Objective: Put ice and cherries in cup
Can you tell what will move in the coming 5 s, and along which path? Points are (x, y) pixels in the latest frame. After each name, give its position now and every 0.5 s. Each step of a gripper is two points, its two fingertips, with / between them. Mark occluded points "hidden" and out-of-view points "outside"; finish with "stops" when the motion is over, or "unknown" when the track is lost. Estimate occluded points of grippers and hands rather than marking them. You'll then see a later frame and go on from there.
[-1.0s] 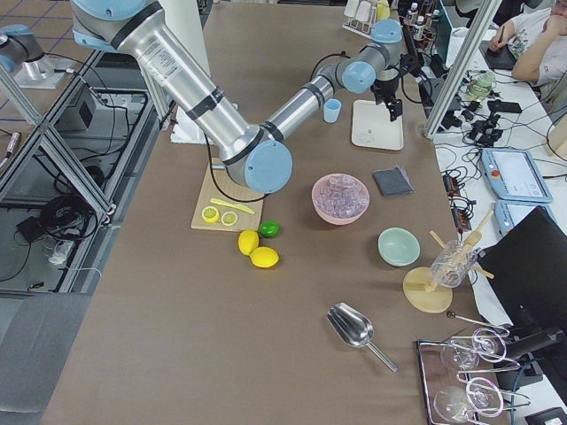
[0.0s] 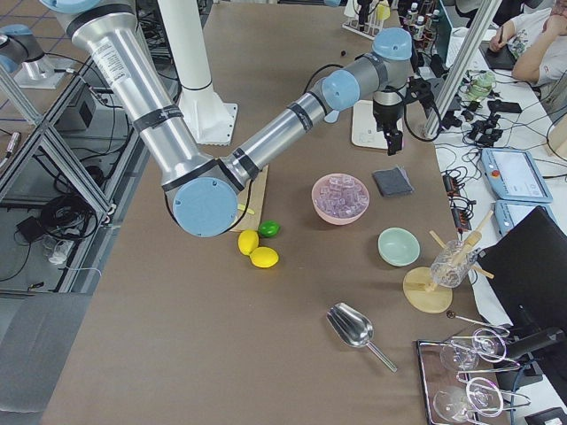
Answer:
robot's left gripper: (360, 19)/(357, 28) (353, 28)/(350, 36) (347, 37)/(344, 44) (343, 40)/(340, 48) (341, 45)/(337, 52) (340, 46)/(337, 52) (339, 48)/(336, 52) (347, 42)/(346, 43) (364, 31)/(364, 32) (363, 42)/(362, 43) (345, 77)/(344, 78)
robot's right gripper: (380, 132)/(391, 154) (375, 139)/(385, 161) (373, 142)/(384, 164) (374, 147)/(384, 169) (371, 154)/(382, 176) (371, 155)/(381, 177) (371, 154)/(381, 176) (370, 153)/(381, 174) (369, 151)/(379, 173) stops

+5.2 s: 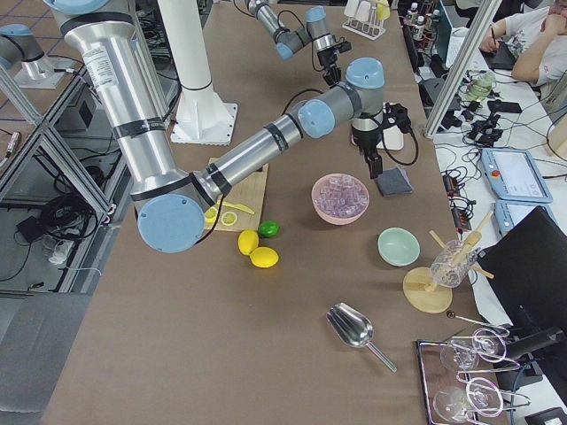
robot's left gripper: (336, 89)/(335, 90) (328, 99)/(326, 100) (334, 96)/(333, 97) (343, 89)/(337, 93) (359, 62)/(353, 67) (376, 13)/(371, 20) outside outside outside outside outside
robot's right gripper: (364, 155)/(374, 176) (361, 161)/(371, 183) (361, 164)/(370, 186) (361, 164)/(371, 185) (362, 163)/(372, 184) (364, 167)/(373, 189) (367, 173)/(375, 196) (371, 188)/(377, 212) (372, 199)/(375, 225) (374, 205)/(376, 231) (375, 206)/(379, 232)

